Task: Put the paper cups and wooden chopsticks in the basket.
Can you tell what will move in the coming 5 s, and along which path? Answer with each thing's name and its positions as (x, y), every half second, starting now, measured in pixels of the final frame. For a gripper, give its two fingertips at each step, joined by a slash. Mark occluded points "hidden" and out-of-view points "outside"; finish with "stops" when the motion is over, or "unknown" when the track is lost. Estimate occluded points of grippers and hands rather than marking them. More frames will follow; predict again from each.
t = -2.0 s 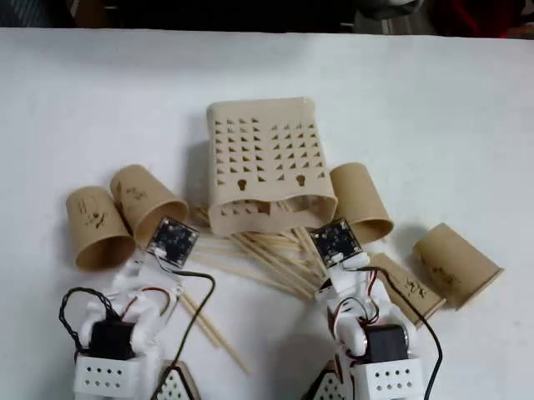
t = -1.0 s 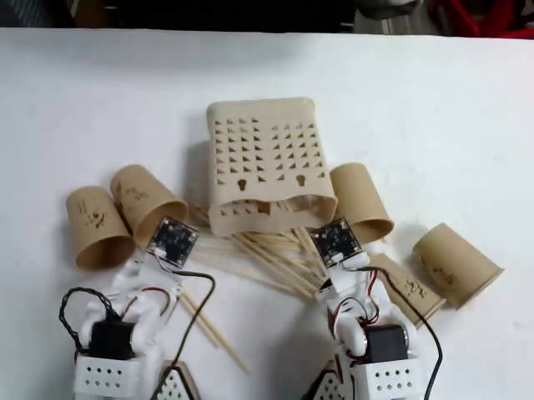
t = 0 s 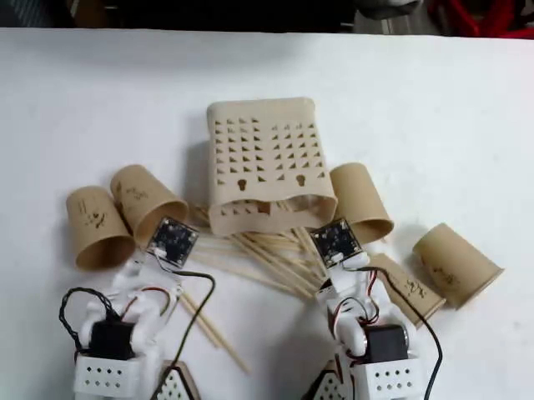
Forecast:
beige plastic basket: (269, 165) (270, 159) (269, 148) (264, 160) (259, 173) (259, 173) (251, 165) (253, 148) (256, 132) (261, 119) (272, 113)
brown paper cup: (361, 202) (361, 202) (361, 203) (357, 206) (353, 209) (353, 209) hidden hidden hidden (346, 206) (345, 206)
wooden chopstick: (314, 252) (313, 252) (309, 253) (293, 260) (278, 267) stops
left gripper: (154, 252)/(143, 249) (143, 245)/(132, 242) (133, 240)/(123, 237) stops
right gripper: (321, 283)/(332, 275) (325, 272)/(342, 254) (326, 252)/(354, 217) (307, 244)/(339, 211) (288, 236)/(324, 204) (285, 221)/(331, 188) (294, 202)/(312, 192) (301, 168)/(318, 160) (308, 133)/(324, 128) (315, 111)/(330, 108) (324, 108)/(339, 106)

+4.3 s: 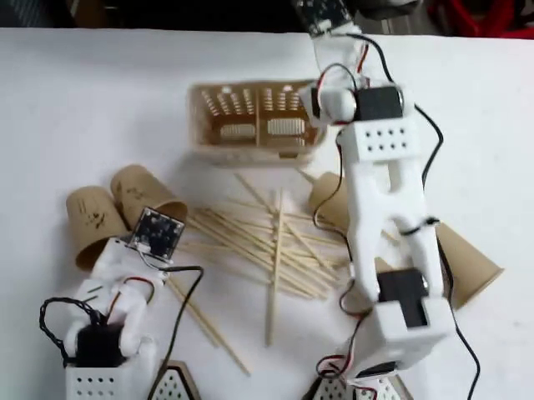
beige plastic basket: (257, 122) (268, 115) (279, 109) (289, 103) (296, 100) stops
brown paper cup: (346, 206) (346, 206) (345, 206) (345, 206) (346, 207) (343, 205) (339, 202) (377, 202) (399, 156) (407, 79) (367, 66)
right gripper: (312, 112)/(327, 108) (320, 110)/(335, 107) (329, 107)/(344, 105) (339, 104)/(356, 102) (355, 104)/(384, 98) (349, 163)/(375, 152) (344, 222)/(367, 205) (367, 215)/(386, 204) (390, 171)/(415, 150) (394, 93)/(418, 74) (359, 77)/(382, 60)

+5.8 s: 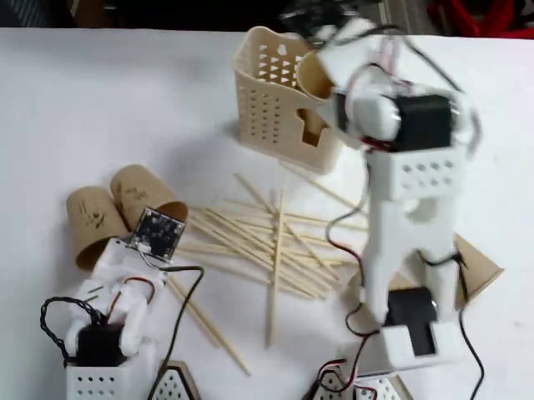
brown paper cup: (457, 266) (457, 266) (457, 266) (457, 266) (470, 260) (491, 223) (473, 149) (414, 72) (369, 60) (336, 74) (328, 81)
right gripper: (341, 78)/(375, 55) (442, 175)/(480, 166) (463, 267)/(509, 262) (459, 280)/(502, 265) (464, 284)/(496, 267) (479, 248)/(499, 239) (466, 171)/(487, 162) (410, 91)/(433, 77) (368, 74)/(389, 58) (345, 76)/(371, 55) (363, 79)/(397, 60)

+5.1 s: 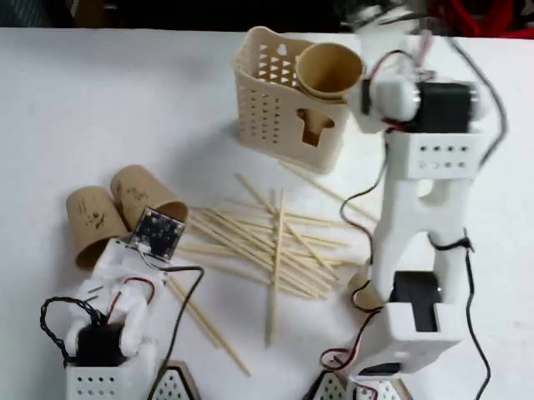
brown paper cup: (392, 299) (392, 299) (392, 299) (392, 299) (386, 298) (381, 297) (380, 293) stops
right gripper: (369, 80)/(405, 61) (426, 133)/(467, 130) (412, 209)/(451, 211) (398, 285)/(436, 292) (392, 292)/(430, 296) (387, 291)/(424, 293) (386, 267)/(424, 271) (391, 287)/(427, 288) (388, 301)/(423, 286) (369, 301)/(405, 280) (357, 304)/(395, 280)

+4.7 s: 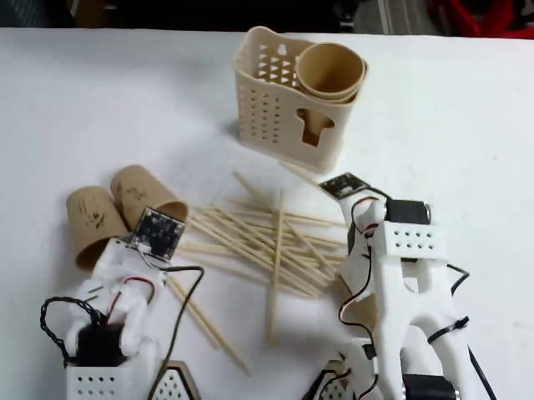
brown paper cup: (379, 293) (380, 291) (375, 260) (389, 229) (417, 212) (435, 211) (460, 207) (456, 208) (443, 204) (434, 209) (438, 205)
wooden chopstick: (276, 267) (276, 267) (270, 271) (257, 273) (244, 272) stops
wooden chopstick: (286, 224) (286, 224) (289, 201) (292, 189) stops
right gripper: (362, 302)/(399, 278) (354, 305)/(392, 281) (356, 273)/(394, 250) (372, 241)/(411, 222) (397, 215)/(439, 202) (418, 212)/(457, 188) (471, 227)/(492, 196) (471, 235)/(492, 208) (456, 230)/(472, 214) (451, 223)/(463, 212) (457, 201)/(471, 192)

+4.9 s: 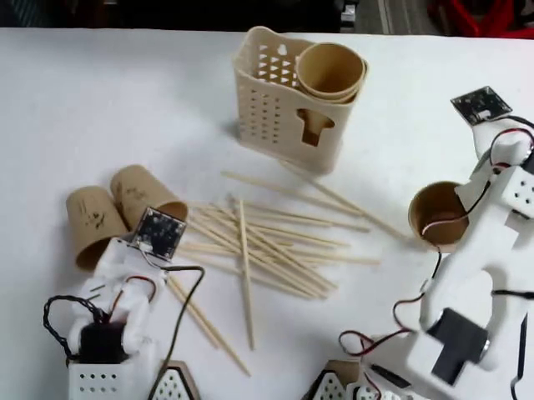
brown paper cup: (441, 217) (422, 159) (370, 91) (337, 52) (333, 57) (330, 62) (329, 67) (329, 73) stops
left gripper: (139, 238)/(128, 235) (139, 238)/(128, 235) (139, 238)/(128, 235) (139, 238)/(128, 235) (139, 238)/(128, 235) (139, 238)/(128, 235) (139, 238)/(128, 235) (139, 238)/(128, 235) (139, 238)/(128, 235) (116, 227)/(105, 224) (111, 215)/(100, 212)
right gripper: (461, 212)/(474, 203) (440, 156)/(457, 148) (398, 78)/(415, 76) (369, 31)/(387, 33) (361, 29)/(378, 31) (352, 27)/(369, 29) (348, 37)/(368, 36) (345, 49)/(369, 46) (338, 80)/(361, 77) (326, 157)/(342, 155) (333, 195)/(345, 193)

